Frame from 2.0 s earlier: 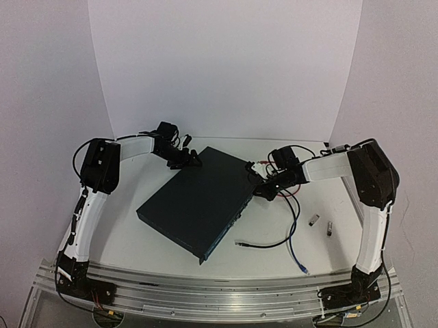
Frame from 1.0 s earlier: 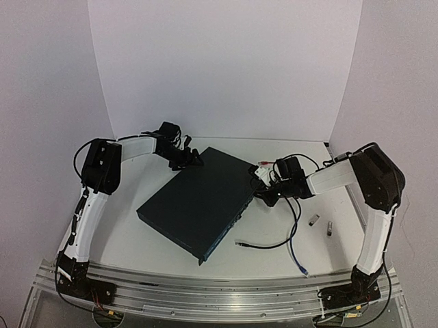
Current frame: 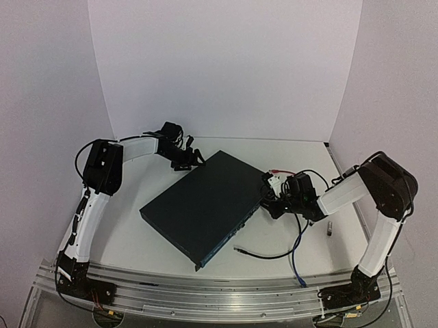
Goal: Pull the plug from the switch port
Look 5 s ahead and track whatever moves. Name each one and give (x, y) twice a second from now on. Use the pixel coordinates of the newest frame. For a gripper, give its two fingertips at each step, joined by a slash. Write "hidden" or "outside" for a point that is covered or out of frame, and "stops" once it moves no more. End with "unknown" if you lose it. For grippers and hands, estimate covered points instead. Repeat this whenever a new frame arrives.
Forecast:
robot's left gripper: (189, 168)/(203, 165) (190, 168)/(203, 164) (188, 167)/(202, 165) (191, 172)/(204, 172) (195, 175)/(208, 175) stops
robot's right gripper: (262, 203)/(263, 201) (261, 203)/(274, 195) (272, 177)/(288, 183) (265, 199)/(275, 208) (263, 201)/(271, 208) (263, 201)/(270, 208) (263, 201)/(270, 207) (266, 207)/(273, 213) (262, 201)/(270, 202) (263, 201)/(268, 198) (262, 205)/(267, 202)

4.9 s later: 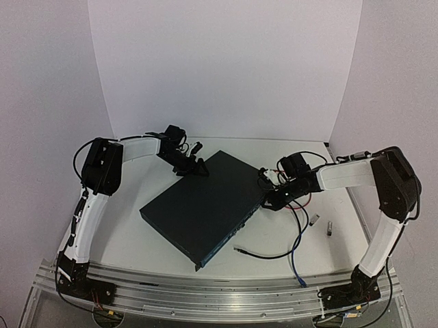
dark network switch: (207, 204) (207, 204) (207, 204) (207, 204) (208, 205) (210, 206) (211, 207) (215, 210) (219, 213) stops
blue ethernet cable: (300, 234) (300, 234) (300, 234) (300, 234) (301, 234) (304, 234) (305, 235) (313, 238) (321, 241) stops
black ethernet cable: (295, 241) (295, 241) (295, 241) (295, 241) (295, 242) (297, 243) (297, 245) (299, 251) (301, 259) stops
red ethernet cable: (300, 193) (300, 193) (300, 193) (300, 193) (301, 194) (304, 197) (306, 199) (312, 205) (318, 212) stops
silver transceiver plug: (314, 220) (314, 220) (314, 220) (314, 220) (314, 220) (314, 220) (314, 220) (316, 222) (321, 229) stops
robot's left gripper: (195, 175)/(208, 175) (195, 175)/(208, 175) (195, 175)/(208, 175) (195, 175)/(208, 175) (195, 176)/(208, 175) (198, 176)/(210, 175) (199, 176)/(211, 175) (205, 178)/(216, 177) (205, 177)/(216, 176) (204, 176)/(215, 175) (202, 175)/(215, 174)
robot's right gripper: (262, 205)/(267, 202) (261, 203)/(265, 200) (260, 205)/(262, 203) (260, 205)/(261, 204) (261, 205)/(262, 204) (264, 208)/(265, 207) (265, 209)/(266, 209) (274, 216)/(276, 215) (279, 224)/(281, 224) stops

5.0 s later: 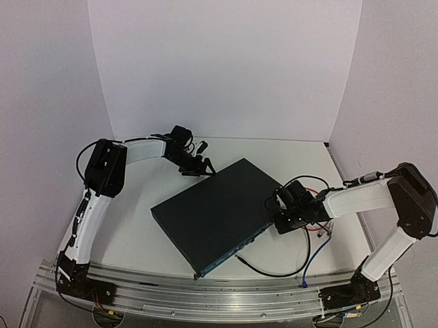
dark network switch: (220, 214) (220, 214) (220, 214) (220, 214) (220, 215) (220, 215) (218, 206) (213, 199) stops
blue ethernet cable: (323, 243) (323, 243) (323, 243) (323, 243) (324, 246) (324, 247) (318, 236) (315, 224) stops
black ethernet cable: (302, 260) (302, 260) (302, 260) (301, 261) (301, 264) (301, 266) (302, 249) (298, 236) stops
red ethernet cable: (320, 213) (320, 213) (320, 213) (320, 214) (322, 217) (322, 218) (316, 201) (307, 189) stops
silver transceiver plug: hidden hidden hidden hidden hidden hidden (283, 235) (283, 201) hidden (318, 223) (318, 222)
robot's left gripper: (198, 174)/(213, 174) (203, 175)/(222, 184) (224, 209)/(244, 224) (240, 214)/(260, 232) (244, 213)/(261, 228) (249, 215)/(260, 226) (246, 203)/(258, 213) (241, 194)/(254, 202) (237, 195)/(252, 202) (227, 192)/(242, 199) (226, 191)/(244, 200)
robot's right gripper: (277, 225)/(279, 224) (277, 224)/(278, 224) (276, 224)/(278, 224) (275, 225)/(277, 225) (276, 227)/(277, 227) (276, 228)/(277, 228) (290, 241)/(291, 241) (285, 204)/(285, 204) (325, 196)/(325, 196) (323, 217)/(327, 218) (308, 200)/(328, 203)

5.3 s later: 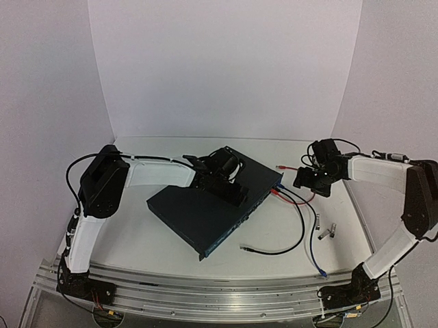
robot's left gripper: (222, 188)/(244, 198) (206, 159)/(227, 164) (210, 169)/(229, 175) (211, 169)/(230, 175) (212, 169)/(231, 174) (214, 167)/(233, 173) (215, 166)/(234, 172) stops
robot's right gripper: (294, 185)/(312, 191) (273, 178)/(283, 182) (274, 185)/(281, 193) (275, 181)/(281, 190) (284, 170)/(288, 177) (281, 180)/(284, 187) (278, 181)/(280, 186) stops

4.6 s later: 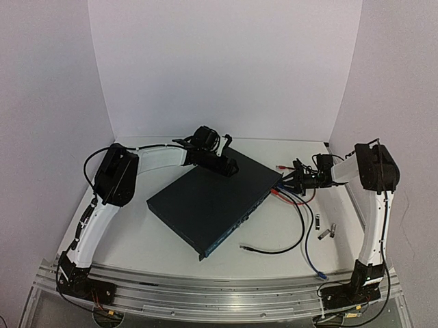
blue ethernet cable: (311, 226) (307, 229) (304, 230) (303, 232) (304, 230) (310, 220) (332, 207) (338, 216) (340, 219) (352, 219) (357, 219)
robot's right gripper: (277, 182)/(278, 185) (276, 184)/(277, 187) (276, 184)/(276, 185) (278, 186)/(278, 187) (286, 187)/(286, 188) (298, 161)/(298, 161) (331, 146)/(331, 146) (328, 169)/(329, 169) (315, 170)/(329, 174) (290, 160)/(295, 170) (280, 174)/(282, 182)

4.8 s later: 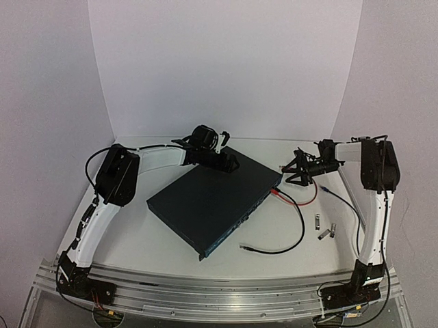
black ethernet cable: (298, 236) (298, 236) (298, 236) (298, 236) (298, 236) (298, 236) (299, 235) (300, 234) (300, 234) (306, 230) (313, 222)
robot's right gripper: (282, 171)/(286, 180) (276, 181)/(279, 189) (275, 187)/(276, 193) (274, 187)/(275, 193) (272, 189)/(274, 194) (273, 187)/(274, 193) (272, 187)/(273, 189) (273, 187)/(273, 188) (275, 188)/(275, 188) (280, 190)/(280, 190) (296, 169)/(296, 169)

